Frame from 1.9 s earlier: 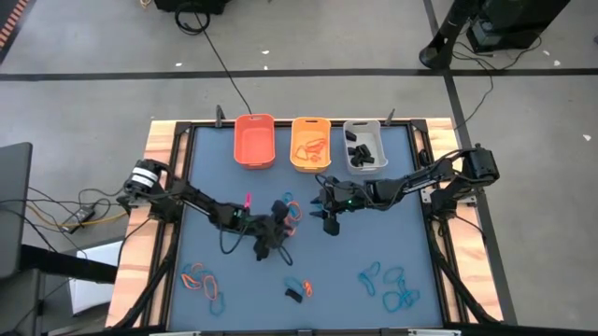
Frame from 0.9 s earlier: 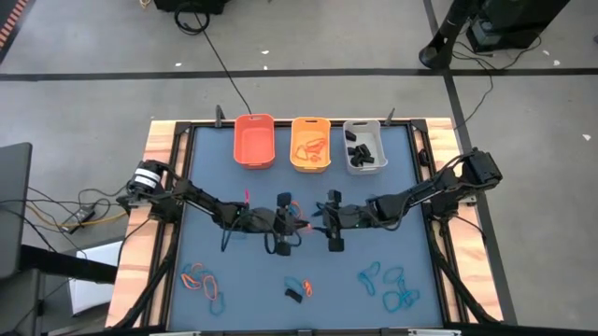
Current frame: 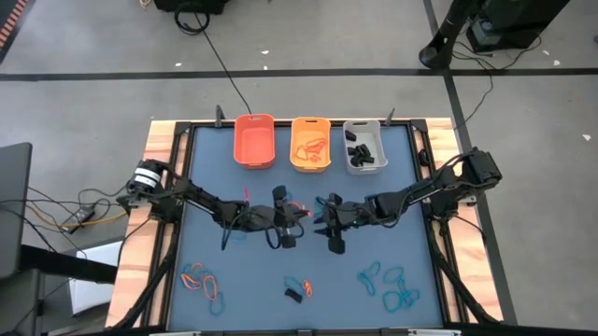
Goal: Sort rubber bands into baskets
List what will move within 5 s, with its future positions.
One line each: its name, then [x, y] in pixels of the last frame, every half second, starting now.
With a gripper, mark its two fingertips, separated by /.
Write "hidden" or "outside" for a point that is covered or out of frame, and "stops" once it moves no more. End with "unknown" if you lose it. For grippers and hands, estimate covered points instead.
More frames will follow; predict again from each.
orange rubber band: [305, 212] [306, 213] [309, 214] [311, 199] [312, 157] [313, 151] [318, 149] [318, 155] stops
orange rubber band: [293, 211] [293, 211] [293, 211] [293, 211] [293, 211] [293, 211] [293, 211] [293, 211] [294, 211] [304, 220] [313, 229]
thin orange rubber band: [294, 211] [294, 211] [294, 211] [294, 211] [294, 211] [294, 211] [294, 211] [294, 211] [295, 211] [304, 220] [313, 230]
robot's left gripper: [309, 211]/[309, 211] [309, 211]/[309, 211] [309, 209]/[310, 211] [308, 206]/[310, 213] [307, 208]/[310, 216] [302, 208]/[304, 215] [300, 215]/[301, 222] [299, 212]/[301, 218] [299, 215]/[299, 216] [305, 216]/[305, 216] [312, 231]/[312, 232]
robot's right gripper: [314, 234]/[314, 225] [310, 222]/[311, 211] [310, 215]/[310, 214] [310, 199]/[310, 199] [310, 157]/[310, 157] [312, 153]/[314, 149] [312, 147]/[318, 137] [319, 165]/[324, 155] [318, 169]/[323, 160] [329, 194]/[331, 184] [338, 219]/[339, 209]

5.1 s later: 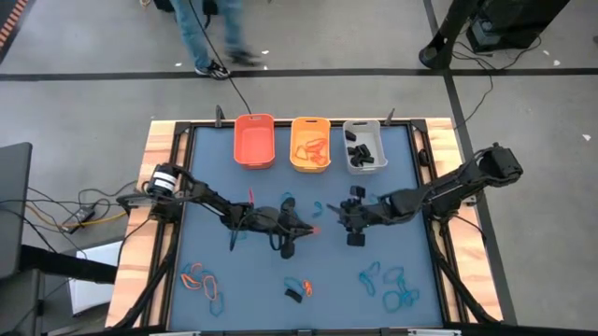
orange rubber band: [314, 231] [316, 238] [316, 238] [316, 238] [318, 230] [315, 193] [316, 167] [316, 148] stops
robot's right gripper: [338, 222]/[338, 212] [320, 235]/[320, 225] [316, 236]/[317, 228] [316, 230]/[316, 230] [316, 220]/[316, 220] [319, 187]/[319, 187] [321, 144]/[322, 144] [322, 139]/[328, 132] [316, 153]/[325, 140] [319, 162]/[327, 150] [338, 163]/[345, 151]

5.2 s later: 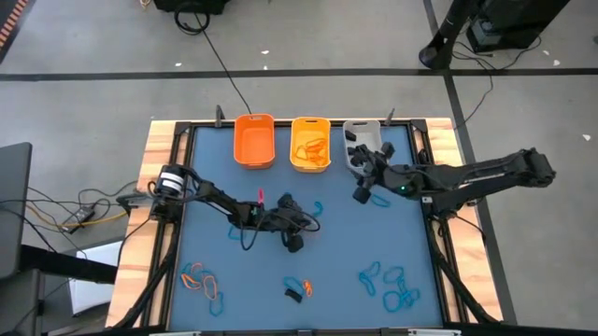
thin orange rubber band: [311, 230] [316, 226] [317, 225] [320, 221] [318, 213] [308, 180] [306, 152] [313, 147] [313, 152] stops
robot's left gripper: [311, 223]/[311, 223] [314, 218]/[314, 218] [315, 216]/[315, 216] [315, 215]/[315, 215] [312, 212]/[314, 218] [296, 204]/[298, 211] [272, 210]/[274, 215] [252, 223]/[255, 227] [237, 234]/[240, 239] [239, 231]/[242, 235] [239, 229]/[242, 233]
robot's right gripper: [346, 168]/[353, 156] [341, 202]/[344, 190] [322, 223]/[324, 211] [318, 227]/[319, 221] [316, 213]/[316, 212] [303, 183]/[303, 182] [309, 143]/[309, 143] [313, 142]/[316, 137] [308, 156]/[311, 143] [310, 153]/[312, 144] [313, 153]/[317, 142]

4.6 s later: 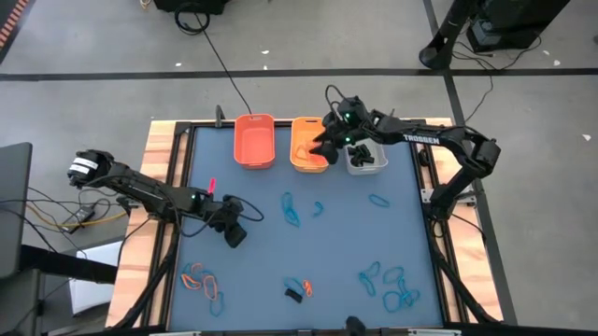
orange rubber band: [197, 269] [197, 269] [197, 269] hidden hidden hidden hidden hidden hidden [282, 200] [287, 193]
robot's left gripper: [238, 230]/[242, 235] [236, 235]/[239, 239] [211, 241]/[214, 245] [192, 254]/[195, 258] [192, 261]/[195, 265] [194, 266]/[196, 270] [216, 268]/[216, 268] [249, 244]/[249, 244] [276, 211]/[276, 211] [283, 190]/[283, 190] [290, 187]/[290, 188]
robot's right gripper: [309, 151]/[313, 141] [311, 159]/[314, 148] [309, 191]/[311, 179] [317, 210]/[317, 199] [318, 212]/[319, 200] [318, 213]/[319, 201] [311, 225]/[311, 214] [308, 236]/[306, 225] [305, 236]/[303, 223] [301, 208]/[303, 194] [297, 197]/[300, 183]

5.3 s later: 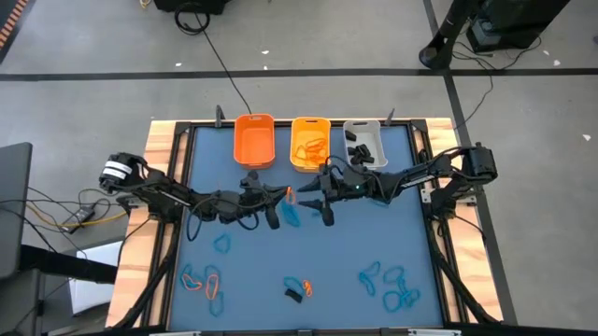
orange rubber band: [290, 195] [291, 196] [291, 191] [291, 186] [299, 165] [307, 153] stops
robot's left gripper: [290, 188]/[290, 188] [290, 187]/[290, 187] [290, 186]/[290, 186] [290, 179]/[290, 179] [286, 173]/[289, 178] [283, 173]/[291, 182] [283, 173]/[291, 183] [289, 188]/[293, 201] [306, 238]/[303, 251] [308, 267]/[302, 279] [310, 278]/[305, 288]
robot's right gripper: [298, 203]/[297, 191] [296, 199]/[296, 190] [293, 195]/[292, 187] [292, 190]/[292, 190] [298, 159]/[298, 158] [311, 139]/[311, 139] [308, 149]/[312, 144] [302, 173]/[304, 164] [309, 218]/[308, 207] [323, 228]/[323, 216] [324, 230]/[323, 218]

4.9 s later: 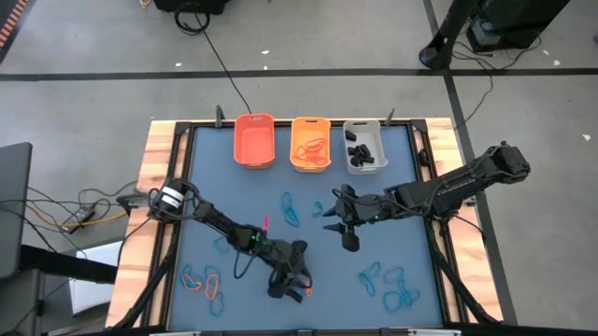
twisted orange rubber band: [307, 287] [308, 289] [310, 288] [318, 277] [329, 258] [330, 250] [326, 242] [317, 201] [314, 154] [306, 152] [305, 155]
robot's left gripper: [309, 277]/[305, 287] [308, 274]/[306, 284] [307, 288]/[307, 292] [318, 271]/[318, 272] [328, 251]/[328, 252] [329, 247]/[329, 248] [324, 240]/[324, 244] [304, 210]/[307, 219] [289, 190]/[292, 197] [264, 188]/[268, 194] [238, 204]/[243, 211]
robot's right gripper: [323, 228]/[323, 216] [330, 233]/[329, 222] [336, 238]/[335, 227] [334, 247]/[333, 236] [333, 256]/[332, 247] [329, 255]/[329, 251] [326, 245]/[326, 244] [313, 203]/[313, 203] [313, 145]/[313, 144] [304, 148]/[305, 145] [299, 142]/[306, 131]

